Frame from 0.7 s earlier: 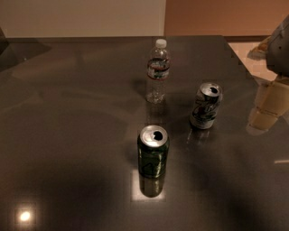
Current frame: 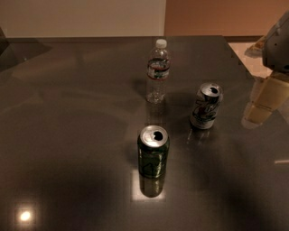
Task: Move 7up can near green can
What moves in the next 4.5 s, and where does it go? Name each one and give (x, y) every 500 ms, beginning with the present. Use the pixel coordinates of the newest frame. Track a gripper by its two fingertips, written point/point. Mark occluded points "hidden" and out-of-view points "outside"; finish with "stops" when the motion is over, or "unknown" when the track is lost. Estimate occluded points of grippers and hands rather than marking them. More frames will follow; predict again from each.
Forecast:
white 7up can: (206, 106) (206, 106) (206, 106) (206, 106) (206, 106) (205, 105) (201, 110) (197, 120) (195, 133) (192, 144)
robot gripper: (247, 125)/(246, 53) (236, 122)/(236, 59) (226, 118)/(226, 65) (218, 124)/(217, 73) (210, 120)/(210, 82) (202, 114)/(205, 89) (199, 118)/(201, 93) (196, 129)/(197, 100) (193, 143)/(194, 112) (191, 155)/(191, 122)

